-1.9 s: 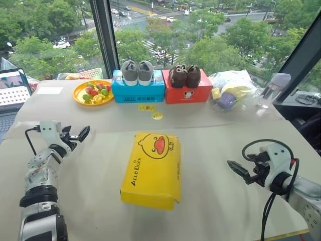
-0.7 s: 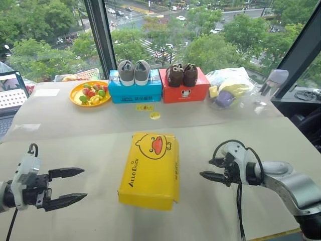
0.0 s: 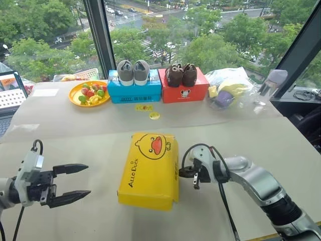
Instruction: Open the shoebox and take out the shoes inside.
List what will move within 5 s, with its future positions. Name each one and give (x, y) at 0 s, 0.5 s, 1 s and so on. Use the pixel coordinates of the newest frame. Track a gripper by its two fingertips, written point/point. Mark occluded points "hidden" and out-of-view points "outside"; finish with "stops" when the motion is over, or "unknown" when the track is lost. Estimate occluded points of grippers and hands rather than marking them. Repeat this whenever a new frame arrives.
yellow-lidded shoebox: (150, 171) (148, 165) (141, 160) (120, 159) (121, 165) (122, 170) stops
left gripper: (89, 167)/(91, 191) (91, 162)/(94, 187) (81, 148)/(87, 174) (72, 139)/(77, 168) (61, 143)/(67, 172) (62, 152)/(66, 181) (79, 151)/(82, 178) (87, 151)/(90, 177) (90, 151)/(92, 177) (93, 151)/(94, 178) (97, 149)/(98, 174)
right gripper: (174, 173)/(176, 170) (165, 155)/(166, 151) (137, 139)/(139, 134) (116, 161)/(119, 157) (123, 159)/(126, 154) (135, 155)/(138, 150) (146, 162)/(148, 148) (149, 161)/(151, 147) (151, 152)/(151, 142) (154, 142)/(151, 136) (166, 140)/(165, 138)

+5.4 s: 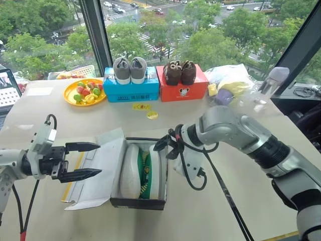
yellow-lidded shoebox: (122, 172) (122, 171) (122, 170) (121, 169) (126, 160) (126, 157) (128, 157) (132, 157) stops
green shoe with white sole: (150, 172) (149, 171) (150, 170) (150, 169) (151, 160) (145, 152) (153, 130) (198, 111) (221, 132) (220, 144) (221, 145)
green shoe with white sole: (133, 171) (133, 170) (132, 169) (131, 167) (133, 157) (130, 155) (135, 155) (144, 157) stops
left gripper: (100, 146)/(102, 171) (102, 146)/(104, 171) (102, 146)/(105, 170) (102, 145)/(105, 169) (103, 145)/(106, 168) (104, 144)/(106, 168) (105, 143)/(107, 167) (107, 142)/(109, 165) (110, 141)/(112, 165) (110, 145)/(111, 169) (107, 150)/(107, 173)
right gripper: (153, 150)/(157, 149) (147, 154)/(150, 156) (151, 156)/(154, 158) (154, 154)/(156, 156) (157, 144)/(159, 147) (155, 134)/(157, 137) (167, 118)/(169, 123) (211, 112)/(211, 120) (232, 135)/(230, 142) (225, 146)/(221, 154) (189, 138)/(189, 150)

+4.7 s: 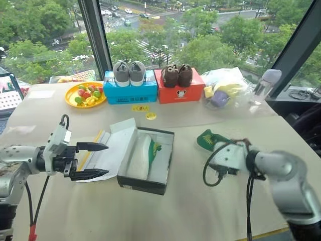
yellow-lidded shoebox: (131, 157) (131, 157) (132, 157) (132, 158) (134, 157) (141, 161) (139, 162) stops
green shoe with white sole: (142, 157) (142, 157) (143, 158) (144, 158) (144, 157) (147, 147) (137, 108) (189, 113) (241, 108) (242, 132) (243, 136)
right gripper: (221, 147)/(217, 157) (167, 132)/(171, 146) (149, 139)/(154, 150) (139, 156)/(145, 158) (139, 153)/(144, 156) (147, 137)/(151, 148) (144, 102)/(140, 112) (191, 108)/(191, 112) (241, 107)/(246, 107) (242, 132)/(250, 131) (246, 134)/(252, 134)

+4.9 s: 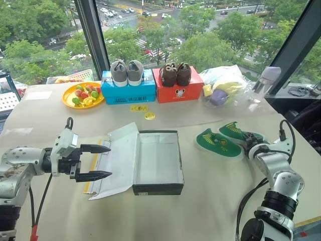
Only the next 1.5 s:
left gripper: (111, 150)/(112, 173) (111, 151)/(112, 175) (94, 143)/(108, 155) (68, 158)/(90, 157)
right gripper: (244, 134)/(250, 133) (252, 137)/(260, 136) (238, 143)/(261, 142) (235, 165)/(254, 168)

